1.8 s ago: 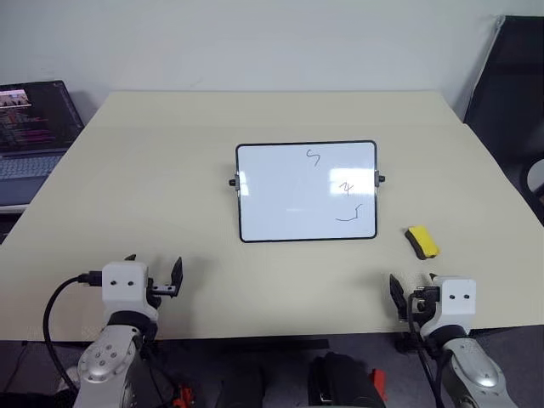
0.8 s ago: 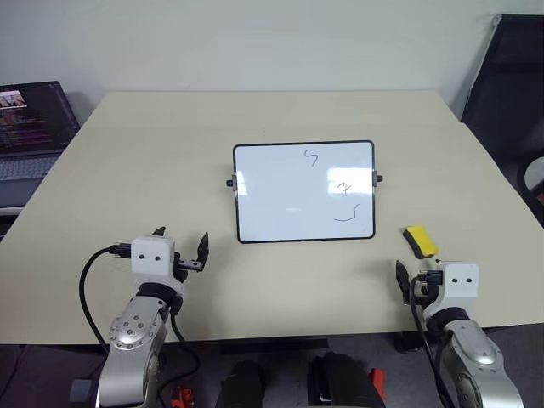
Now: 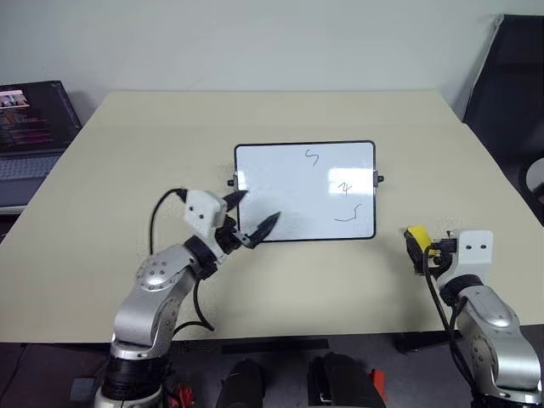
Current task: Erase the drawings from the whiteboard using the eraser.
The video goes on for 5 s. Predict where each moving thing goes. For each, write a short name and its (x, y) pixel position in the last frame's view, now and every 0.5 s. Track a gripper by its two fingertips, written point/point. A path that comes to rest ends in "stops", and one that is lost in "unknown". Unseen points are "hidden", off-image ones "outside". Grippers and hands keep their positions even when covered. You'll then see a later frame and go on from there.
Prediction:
yellow and black eraser: (421, 242) (421, 242) (421, 242) (421, 242) (422, 241) (424, 240) (417, 228) (390, 208) (356, 189) (353, 199) (349, 196)
left gripper: (248, 190)/(280, 212) (304, 221)/(320, 254) (321, 229)/(332, 266) (319, 226)/(331, 263) (317, 224)/(329, 260) (314, 222)/(328, 258) (312, 217)/(329, 251) (302, 210)/(323, 240) (296, 201)/(320, 229) stops
right gripper: (406, 233)/(449, 231) (406, 226)/(447, 224) (404, 226)/(445, 224) (402, 229)/(442, 227) (404, 232)/(438, 230) (411, 235)/(434, 232) (403, 223)/(426, 219) (376, 204)/(398, 200) (344, 187)/(367, 181) (341, 197)/(362, 191) (338, 194)/(359, 188)

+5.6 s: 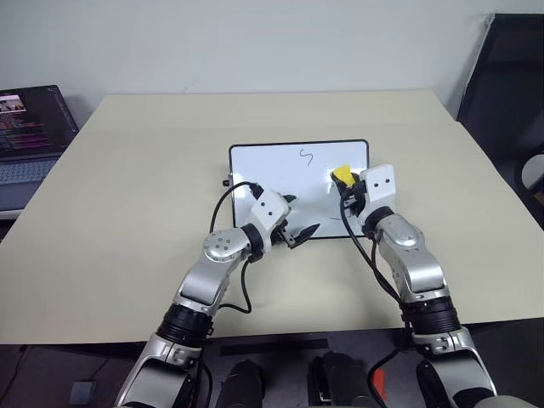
yellow and black eraser: (346, 180) (348, 198) (343, 184) (338, 182) (351, 202) (373, 189) (376, 199) (361, 196) (350, 203) (363, 222) (368, 227)
left gripper: (297, 197)/(320, 224) (295, 197)/(318, 224) (296, 198)/(319, 224) (288, 194)/(312, 219) (287, 195)/(311, 219) (289, 195)/(313, 220) (291, 213)/(313, 241) (293, 220)/(314, 248) stops
right gripper: (335, 179)/(355, 173) (337, 196)/(358, 190) (331, 184)/(351, 178) (327, 183)/(347, 174) (340, 202)/(360, 195) (360, 188)/(382, 179) (363, 198)/(384, 190) (349, 197)/(369, 187) (339, 204)/(358, 193) (352, 222)/(371, 213) (358, 227)/(376, 217)

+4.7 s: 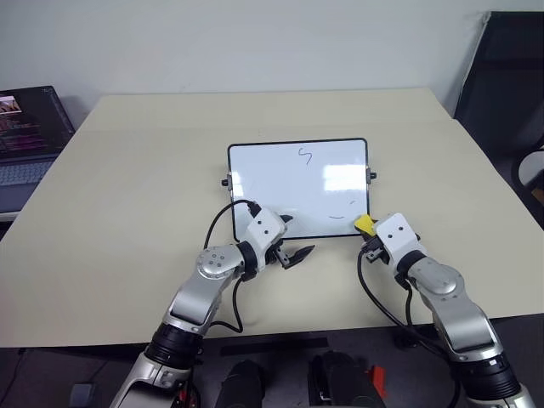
yellow and black eraser: (371, 230) (368, 226) (368, 223) (364, 215) (359, 209) (364, 223) (348, 214) (338, 222) (354, 224) (369, 223) (357, 206)
left gripper: (293, 218)/(315, 246) (292, 217)/(314, 245) (291, 216)/(313, 244) (290, 215)/(312, 243) (289, 214)/(311, 241) (290, 213)/(312, 241) (290, 212)/(313, 240) (287, 212)/(310, 240) (287, 212)/(310, 240) (288, 211)/(311, 239) (287, 208)/(309, 236)
right gripper: (360, 230)/(378, 221) (358, 226)/(376, 216) (357, 223)/(376, 213) (353, 215)/(372, 205) (349, 210)/(368, 200) (353, 224)/(371, 214) (336, 215)/(351, 202) (327, 223)/(340, 210) (343, 226)/(356, 213) (357, 225)/(372, 212) (344, 206)/(362, 195)

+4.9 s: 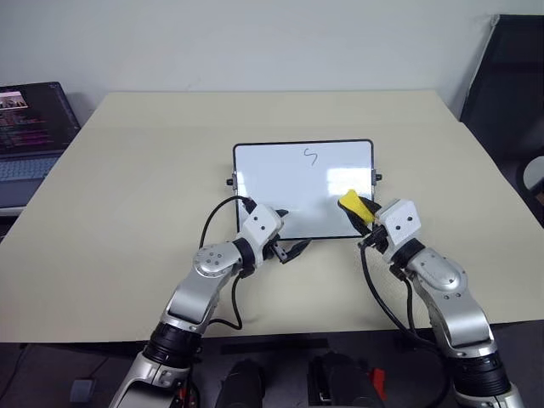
yellow and black eraser: (357, 208) (355, 198) (330, 175) (316, 164) (310, 158) (319, 175) (316, 162) (316, 161) (324, 168) (332, 175) (319, 156)
left gripper: (289, 211)/(311, 239) (278, 197)/(302, 223) (269, 183)/(297, 206) (267, 180)/(295, 203) (266, 180)/(294, 203) (263, 179)/(292, 201) (262, 179)/(291, 201) (261, 179)/(289, 201) (261, 178)/(289, 200) (260, 177)/(288, 199) (264, 174)/(292, 196)
right gripper: (344, 208)/(362, 197) (342, 198)/(361, 187) (320, 177)/(337, 166) (307, 166)/(324, 155) (301, 160)/(318, 149) (309, 177)/(326, 166) (307, 165)/(323, 154) (308, 164)/(324, 153) (315, 170)/(331, 159) (322, 177)/(338, 166) (309, 158)/(326, 148)

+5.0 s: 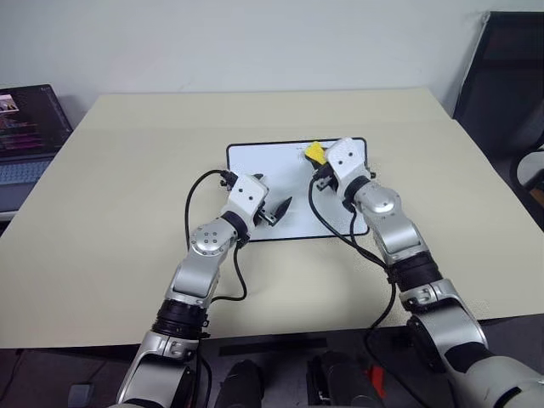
yellow and black eraser: (319, 156) (310, 155) (306, 157) (303, 158) (307, 158) (325, 171) (343, 184) (357, 204) (411, 213) (428, 242) (422, 241)
left gripper: (264, 174)/(292, 196) (262, 175)/(291, 197) (261, 175)/(290, 198) (260, 176)/(289, 198) (260, 176)/(289, 198) (261, 176)/(290, 198) (262, 175)/(292, 197) (270, 185)/(298, 208) (314, 204)/(335, 237) (332, 225)/(344, 264) (330, 232)/(340, 272)
right gripper: (309, 158)/(326, 148) (302, 157)/(319, 147) (298, 160)/(314, 149) (295, 160)/(311, 149) (298, 161)/(314, 149) (315, 172)/(331, 161) (332, 186)/(348, 175) (345, 205)/(363, 193) (399, 212)/(420, 205) (415, 238)/(437, 234) (409, 237)/(431, 233)

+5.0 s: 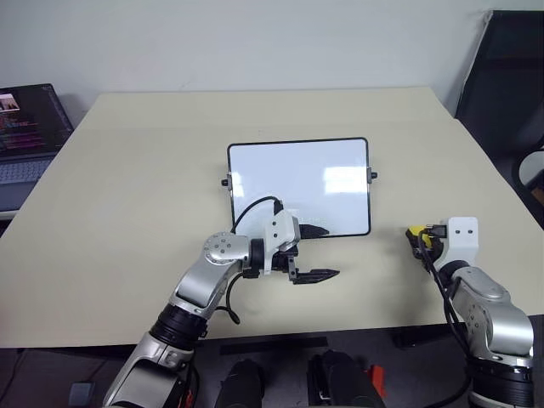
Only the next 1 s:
right gripper: (409, 237)/(431, 233) (403, 235)/(426, 231) (393, 233)/(432, 228)

